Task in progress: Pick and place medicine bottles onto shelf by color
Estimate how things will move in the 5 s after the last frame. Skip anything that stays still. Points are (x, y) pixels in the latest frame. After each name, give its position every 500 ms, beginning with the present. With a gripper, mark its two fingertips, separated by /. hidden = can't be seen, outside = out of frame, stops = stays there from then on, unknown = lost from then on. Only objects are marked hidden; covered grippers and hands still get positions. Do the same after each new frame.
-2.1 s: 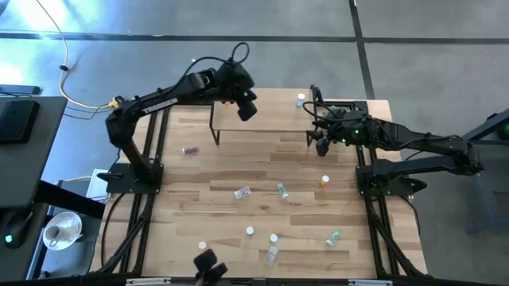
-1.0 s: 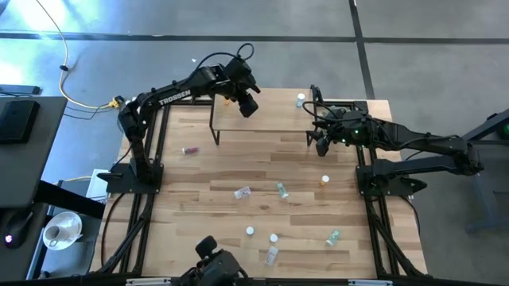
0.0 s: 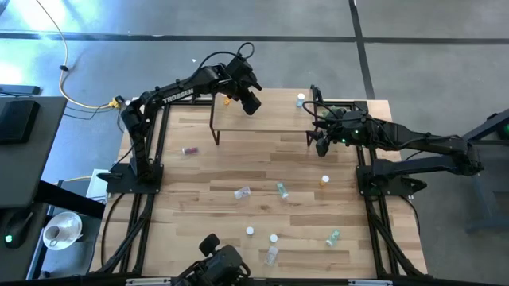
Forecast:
robot's left gripper: (250, 97)/(253, 102) (249, 97)/(254, 103) (252, 88)/(258, 95) (246, 93)/(250, 102) (250, 120)/(252, 130) (250, 142)/(250, 152) (248, 163)/(248, 173) (248, 171)/(248, 181) stops
robot's right gripper: (306, 131)/(312, 124) (306, 131)/(312, 124) (306, 132)/(311, 124) (304, 143)/(308, 135) (301, 166)/(303, 156) (295, 199)/(294, 187) (289, 226)/(285, 215) (280, 242)/(274, 231) (276, 247)/(271, 236) stops

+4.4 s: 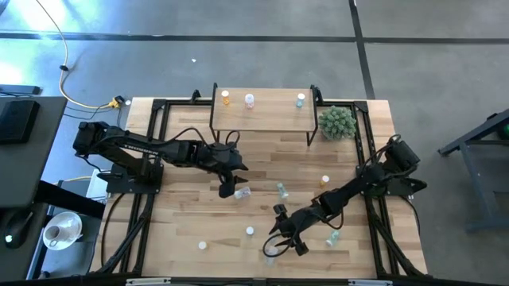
green bottle with white cap: hidden hidden hidden hidden hidden hidden (277, 235) (273, 207) (278, 123) (281, 87) (278, 94)
robot's left gripper: (248, 171)/(248, 181) (248, 171)/(248, 181) (248, 171)/(248, 181) (248, 171)/(248, 181) (248, 171)/(248, 181) (248, 171)/(247, 181) (244, 170)/(244, 181) (233, 157)/(234, 168) (226, 150)/(227, 162) stops
robot's right gripper: (275, 246)/(270, 235) (275, 247)/(270, 236) (274, 245)/(269, 234) (274, 247)/(269, 236) (275, 245)/(270, 234) (275, 245)/(270, 235) (274, 244)/(271, 238) (268, 212)/(266, 205) (273, 116)/(276, 109) (279, 82)/(283, 77) (272, 96)/(276, 91)

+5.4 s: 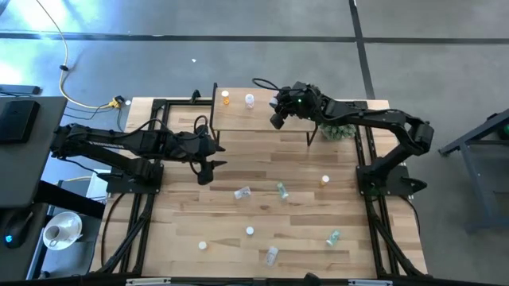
robot's left gripper: (225, 151)/(226, 162) (225, 151)/(226, 162) (225, 151)/(226, 162) (225, 151)/(226, 162) (222, 153)/(224, 163) (218, 175)/(218, 186) (212, 201)/(212, 213) (208, 221)/(207, 233) (206, 235)/(205, 247) stops
robot's right gripper: (270, 103)/(274, 99) (272, 103)/(276, 99) (272, 105)/(276, 100) (271, 103)/(276, 97) (270, 107)/(274, 100) (279, 126)/(282, 119) (278, 157)/(279, 149) (276, 178)/(276, 169) stops

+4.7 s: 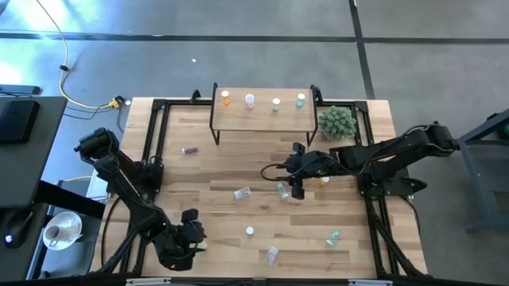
orange bottle with white cap: (203, 245) (203, 245) (203, 245) (203, 245) (213, 204) (222, 163) (228, 138) hidden hidden hidden hidden
robot's left gripper: (206, 238)/(205, 250) (206, 239)/(206, 251) (206, 239)/(205, 251) (207, 240)/(206, 247) (215, 226)/(214, 233) (228, 179)/(227, 185) (226, 113)/(228, 119) (226, 102)/(228, 107) (222, 105)/(225, 110) (225, 108)/(228, 113) (226, 107)/(229, 112)

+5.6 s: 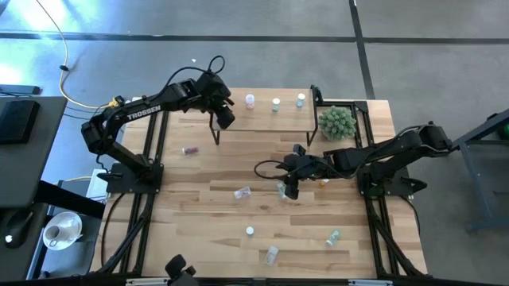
robot's left gripper: (226, 105)/(231, 112) (225, 103)/(230, 110) (213, 112)/(217, 120) (214, 141)/(217, 149) (224, 164)/(224, 173) (222, 151)/(225, 159) (221, 149)/(225, 157) stops
robot's right gripper: (274, 176)/(276, 168) (274, 176)/(276, 168) (274, 177)/(276, 169) (275, 185)/(276, 176) (267, 178)/(268, 168) (250, 171)/(250, 158) (249, 192)/(246, 181) (240, 200)/(236, 189) (236, 200)/(233, 189) (239, 197)/(236, 187) (241, 198)/(238, 188)

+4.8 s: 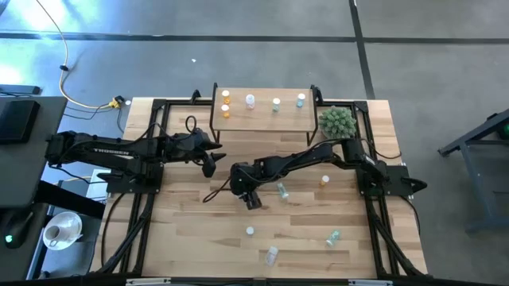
clear bottle with pink pills: (243, 192) hidden hidden (239, 177) (235, 171) (229, 166) (225, 165) (223, 164) (221, 164) (223, 161) (228, 153)
robot's left gripper: (222, 147)/(226, 154) (222, 147)/(226, 154) (222, 147)/(226, 154) (222, 146)/(226, 154) (231, 148)/(232, 158) (231, 154)/(230, 166) (232, 161)/(231, 174) (229, 160)/(228, 173) (230, 161)/(229, 171) (231, 159)/(231, 168) (234, 148)/(236, 156)
robot's right gripper: (240, 198)/(237, 188) (241, 197)/(239, 189) (241, 196)/(239, 189) (238, 188)/(235, 181) (234, 176)/(231, 167) (229, 172)/(226, 162) (225, 172)/(223, 163) (221, 169)/(219, 160) (220, 169)/(218, 160) (221, 169)/(219, 155) (235, 157)/(235, 141)

